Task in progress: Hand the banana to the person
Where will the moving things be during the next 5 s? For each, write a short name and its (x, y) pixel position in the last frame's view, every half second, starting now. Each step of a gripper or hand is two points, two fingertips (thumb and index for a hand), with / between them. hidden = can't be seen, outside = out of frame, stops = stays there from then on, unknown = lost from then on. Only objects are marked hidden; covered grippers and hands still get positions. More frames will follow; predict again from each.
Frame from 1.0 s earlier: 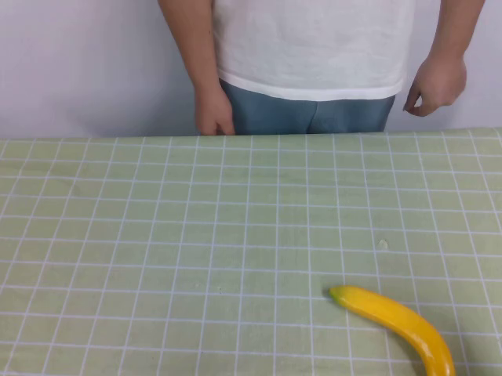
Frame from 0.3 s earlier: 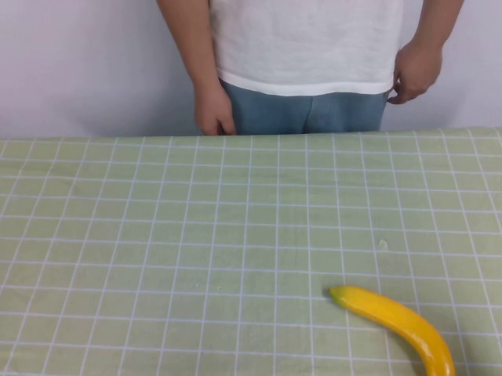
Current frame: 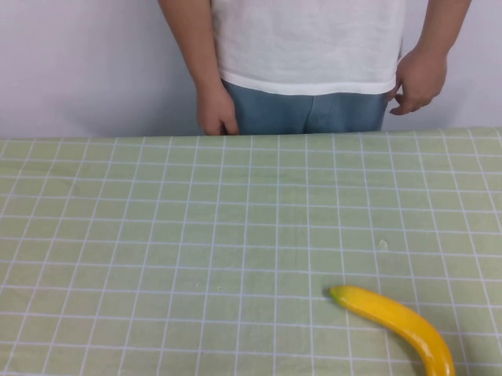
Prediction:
yellow banana: (403, 324) (403, 324) (403, 324) (403, 324) (403, 324) (403, 324) (403, 324) (403, 324) (403, 324) (403, 306) (401, 261)
hand on the left: (235, 134)/(218, 139) (233, 134)/(217, 139) (231, 134)/(216, 139) (231, 134)/(215, 139) (228, 134)/(213, 139) (229, 133)/(214, 139) (230, 133)/(214, 139) (230, 133)/(214, 139) (230, 133)/(215, 139) (230, 133)/(227, 142) (229, 132)/(258, 151)
robot's right gripper: outside outside outside outside outside outside outside (488, 275)/outside (420, 330)/(447, 311) (413, 358)/(435, 342) (433, 266)/(433, 266)

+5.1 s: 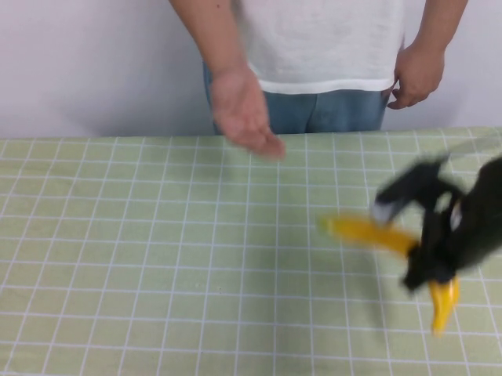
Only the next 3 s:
yellow banana: (401, 251) (342, 190) (289, 146) (274, 154) (272, 147) (273, 146) (277, 148)
hand on the left: (229, 132)/(264, 153) (208, 136)/(269, 178) (199, 139)/(266, 196) (222, 150)/(248, 188) (227, 153)/(243, 182) (228, 151)/(244, 180) (232, 153)/(248, 183)
hand on the right: (384, 96)/(387, 106) (388, 94)/(392, 104) (391, 93)/(395, 103) (390, 91)/(393, 100) (388, 87)/(391, 98) stops
robot's right gripper: (434, 204)/(434, 204) (363, 71)/(363, 71) (321, 134)/(323, 118) (320, 109)/(340, 60) (434, 47)/(434, 46) (461, 280)/(461, 280) outside

